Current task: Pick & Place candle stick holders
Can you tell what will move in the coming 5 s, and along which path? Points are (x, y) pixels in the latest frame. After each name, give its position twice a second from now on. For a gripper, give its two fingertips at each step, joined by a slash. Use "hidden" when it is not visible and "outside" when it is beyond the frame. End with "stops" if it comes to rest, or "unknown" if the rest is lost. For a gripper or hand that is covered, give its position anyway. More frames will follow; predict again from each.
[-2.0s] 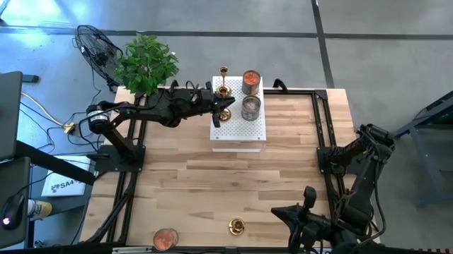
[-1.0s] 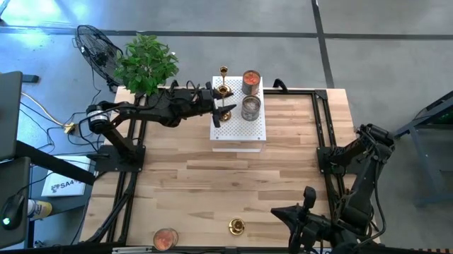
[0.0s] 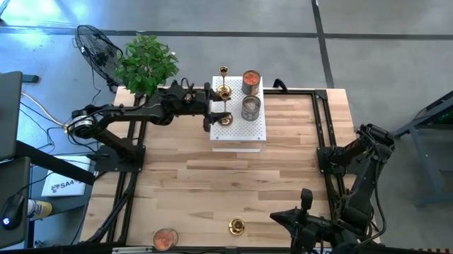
robot's left gripper: (231, 99)/(231, 113) (229, 94)/(231, 107) (222, 95)/(226, 109) (212, 108)/(216, 122) (205, 150)/(203, 165) (184, 169)/(179, 184) (168, 192)/(164, 208) (166, 214)/(166, 229) (159, 215)/(163, 229) (153, 215)/(158, 230) (154, 213)/(158, 227)
robot's right gripper: (270, 216)/(270, 216) (270, 217)/(270, 217) (270, 219)/(270, 219) (270, 219)/(270, 219) (269, 222)/(269, 222) (260, 212)/(260, 212) (254, 216)/(254, 216) (254, 220)/(254, 220) (258, 229)/(258, 228) (257, 229)/(257, 229) (253, 224)/(253, 224)

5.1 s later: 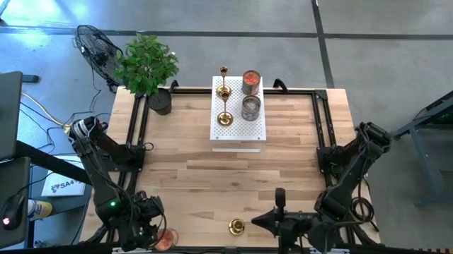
glass jar with orange candle: (166, 239) (166, 239) (166, 239) (166, 239) (166, 239) (164, 238) (166, 238) (174, 230) (182, 210) (190, 190) (196, 174)
robot's left gripper: (154, 214)/(158, 229) (153, 219)/(159, 233) (159, 222)/(164, 236) (159, 219)/(163, 233) (158, 217)/(163, 230) (160, 222)/(161, 225) (162, 223)/(162, 224) (167, 217)/(167, 218) (170, 201)/(170, 201) (187, 176)/(187, 176) (194, 158)/(194, 158)
robot's right gripper: (251, 221)/(251, 221) (247, 219)/(247, 219) (247, 221)/(247, 221) (247, 222)/(247, 222) (247, 222)/(247, 222) (247, 222)/(247, 222) (251, 238)/(250, 237) (253, 239)/(249, 228) (255, 242)/(249, 230) (258, 238)/(253, 227) (246, 202)/(247, 190)

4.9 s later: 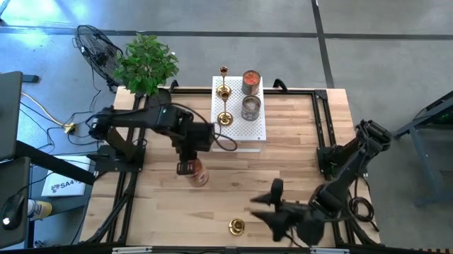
glass jar with orange candle: (196, 174) (197, 174) (198, 174) (199, 174) (199, 174) (199, 174) (198, 175) (198, 176) (199, 174) (203, 171) (210, 170)
robot's left gripper: (193, 160)/(193, 160) (198, 155)/(198, 155) (197, 157)/(197, 157) (197, 158)/(197, 158) (198, 158)/(198, 158) (196, 159)/(196, 159) (196, 159)/(196, 159) (196, 160)/(196, 160) (197, 157)/(197, 157) (201, 156)/(201, 156) (206, 155)/(206, 155)
robot's right gripper: (250, 213)/(249, 202) (238, 201)/(240, 188) (248, 238)/(241, 225) (242, 226)/(238, 213) (244, 230)/(239, 217) (241, 224)/(237, 210) (241, 221)/(237, 196) (241, 221)/(236, 195) (242, 223)/(236, 198) (224, 187)/(230, 163) (219, 184)/(222, 161)

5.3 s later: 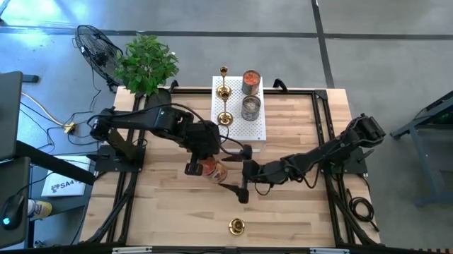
glass jar with orange candle: (214, 170) (219, 171) (224, 173) (224, 173) (223, 173) (223, 173) (229, 173) (242, 172) (266, 166) (283, 151) (270, 142)
robot's left gripper: (211, 155)/(211, 156) (218, 158)/(218, 158) (223, 158)/(223, 158) (223, 159)/(223, 159) (222, 158)/(222, 158) (224, 155)/(223, 156) (225, 148)/(222, 157) (208, 159)/(203, 172) (185, 163)/(181, 175) (173, 126)/(178, 136) (190, 150)/(193, 159)
robot's right gripper: (218, 183)/(221, 160) (218, 184)/(220, 162) (215, 184)/(217, 162) (214, 185)/(215, 163) (215, 185)/(214, 165) (215, 185)/(214, 166) (216, 187)/(215, 168) (224, 189)/(222, 169) (263, 180)/(268, 158) (273, 153)/(286, 138) (258, 141)/(271, 127)

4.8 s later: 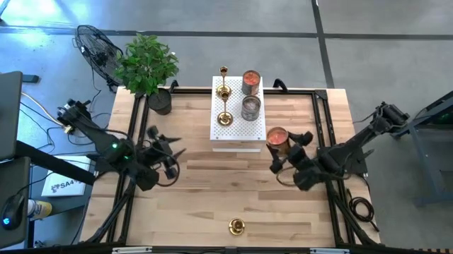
glass jar with orange candle: (279, 141) (256, 143) (248, 136) (254, 132) (282, 129) (288, 136) (286, 137) (280, 134) (274, 133) (269, 131) (265, 130)
robot's left gripper: (181, 137)/(186, 147) (193, 159)/(194, 169) (193, 162)/(193, 173) (193, 164)/(193, 174) (193, 163)/(193, 174) (193, 160)/(194, 170) stops
robot's right gripper: (267, 143)/(281, 130) (246, 150)/(253, 131) (238, 142)/(244, 124) (241, 141)/(246, 123) (273, 136)/(277, 117) (281, 146)/(282, 128) (278, 146)/(280, 128) (272, 142)/(274, 125) (264, 145)/(266, 127) (261, 137)/(264, 120) (258, 137)/(260, 119)

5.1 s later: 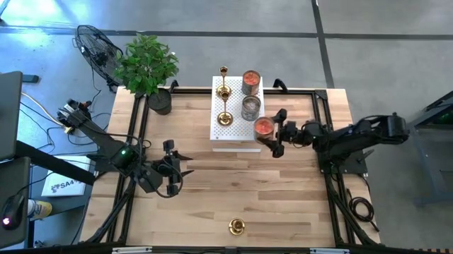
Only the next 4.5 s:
glass jar with orange candle: (264, 130) (260, 129) (258, 129) (257, 129) (257, 128) (257, 129) (257, 129) (254, 130) stops
robot's right gripper: (257, 137)/(259, 120) (252, 137)/(255, 120) (250, 135)/(253, 118) (250, 134)/(252, 118) (249, 136)/(252, 119) (251, 136)/(252, 118) (251, 135)/(253, 117) (246, 133)/(249, 115) (241, 137)/(243, 117) (239, 130)/(246, 110)

